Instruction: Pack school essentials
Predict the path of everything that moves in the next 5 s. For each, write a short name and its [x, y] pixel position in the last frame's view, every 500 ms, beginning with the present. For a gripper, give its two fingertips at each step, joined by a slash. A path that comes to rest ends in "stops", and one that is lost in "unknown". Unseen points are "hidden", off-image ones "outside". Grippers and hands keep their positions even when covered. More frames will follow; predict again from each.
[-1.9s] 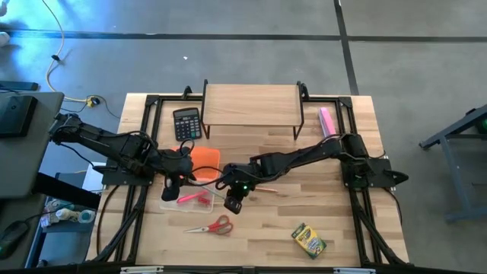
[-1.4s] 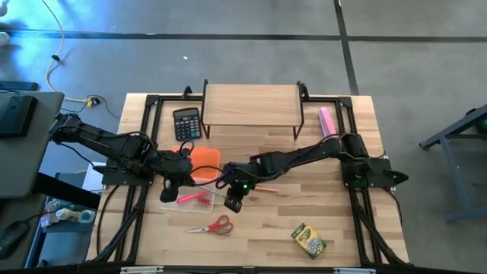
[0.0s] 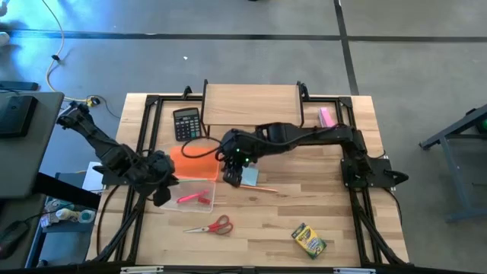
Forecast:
mint green pen: [189, 180] [189, 185] [189, 186] [186, 192] [185, 196] stops
robot's left gripper: [178, 182]/[178, 183] [175, 188]/[176, 189] [175, 191]/[176, 192] [176, 189]/[178, 191] [175, 189]/[178, 194] [180, 186]/[181, 192] [183, 178]/[184, 183] [185, 177]/[185, 183] [188, 170]/[188, 176] stops
robot's right gripper: [222, 170]/[225, 162] [227, 152]/[230, 145] [229, 147]/[232, 140] [231, 147]/[234, 140] [237, 150]/[239, 143] [246, 170]/[248, 162] [245, 185]/[247, 178] [229, 188]/[231, 180] [253, 188]/[254, 181] [267, 195]/[268, 187] [264, 196]/[265, 189]

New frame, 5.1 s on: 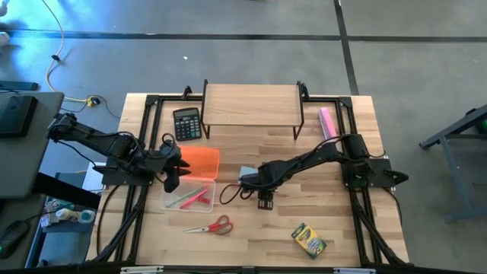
orange pencil with pink eraser: [255, 188] [255, 188] [255, 188] [255, 188] [254, 189] [251, 195] [240, 196] [230, 193] [219, 187] [206, 177] [199, 170]
robot's left gripper: [189, 167]/[191, 172] [190, 166]/[191, 172] [190, 165]/[192, 170] [190, 166]/[191, 172] [190, 168]/[191, 173] [188, 166]/[190, 175] [191, 167]/[193, 175] [191, 170]/[191, 179] [190, 175]/[189, 185] [197, 175]/[195, 185] [204, 168]/[201, 179]
robot's right gripper: [263, 194]/[264, 187] [262, 194]/[263, 188] [263, 191]/[263, 191] [263, 192]/[264, 192] [263, 193]/[263, 193] [262, 201]/[262, 201] [244, 201]/[244, 201] [234, 199]/[234, 199] [225, 195]/[225, 195] [216, 187]/[216, 187] [207, 176]/[207, 176]

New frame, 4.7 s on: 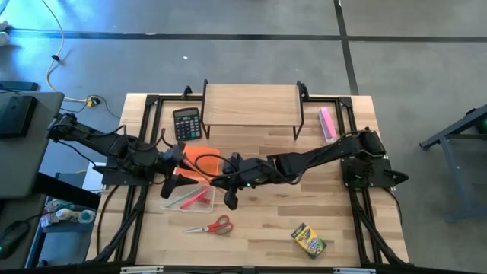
orange pencil with pink eraser: [201, 174] [198, 168] [196, 164] [196, 165] [197, 166] [195, 171] [186, 180] [176, 188] [182, 192] [186, 193] [189, 194]
robot's left gripper: [201, 172]/[198, 182] [205, 165]/[202, 176] [205, 162]/[203, 169] [204, 165]/[204, 166] [204, 166]/[204, 167] [201, 173]/[201, 174] [190, 179]/[189, 180] [180, 186]/[180, 188] [182, 189]/[182, 190] [182, 191]/[183, 192] [184, 190]/[184, 194]
robot's right gripper: [211, 183]/[211, 183] [206, 175]/[206, 175] [206, 174]/[206, 174] [207, 173]/[207, 172] [207, 176]/[210, 169] [212, 177]/[215, 169] [220, 169]/[224, 161] [226, 163]/[230, 155] [229, 158]/[233, 151] stops

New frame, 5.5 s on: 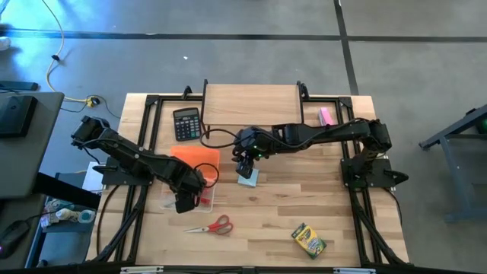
robot's left gripper: [185, 190]/[186, 196] [181, 184]/[183, 189] [178, 188]/[178, 188] [172, 186]/[172, 186] [169, 192]/[169, 192] [174, 198]/[174, 198] [182, 195]/[182, 195] [197, 187]/[197, 189] [196, 180]/[196, 186] [188, 169]/[188, 174] [186, 169]/[186, 174]
robot's right gripper: [233, 159]/[236, 151] [233, 159]/[236, 151] [235, 160]/[238, 152] [235, 159]/[239, 152] [235, 159]/[239, 150] [236, 157]/[239, 149] [238, 167]/[240, 158] [229, 175]/[232, 165] [218, 186]/[218, 171] [211, 185]/[212, 169] [210, 206]/[209, 191]

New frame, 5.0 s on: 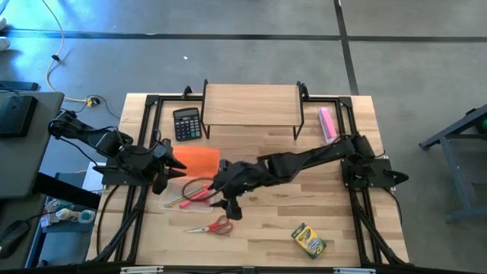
red-handled scissors: [212, 227] [212, 227] [212, 227] [212, 227] [212, 227] [213, 227] [213, 227] [212, 223] [213, 225] [215, 231] [201, 212]
robot's right gripper: [210, 206]/[209, 191] [221, 226]/[217, 212] [227, 236]/[226, 223] [226, 233]/[223, 220] [225, 229]/[223, 220] [224, 227]/[222, 220] [225, 226]/[223, 219] [226, 223]/[225, 219] [228, 227]/[227, 226] [225, 234]/[225, 233] [208, 217]/[209, 216]

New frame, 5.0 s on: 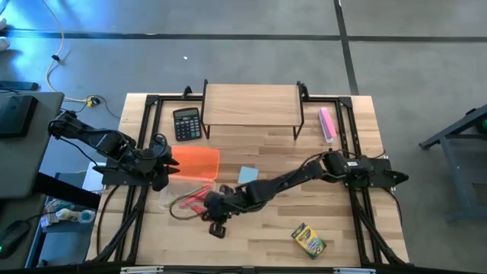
red-handled scissors: [201, 212] [194, 195] stops
robot's right gripper: [208, 217]/[209, 216] [200, 199]/[200, 198] [201, 201]/[201, 200] [202, 201]/[203, 200] [202, 202]/[204, 199] [203, 203]/[205, 198] [209, 204]/[212, 198] [218, 199]/[221, 193] [240, 182]/[243, 175] [255, 177]/[259, 171] [265, 171]/[270, 165]

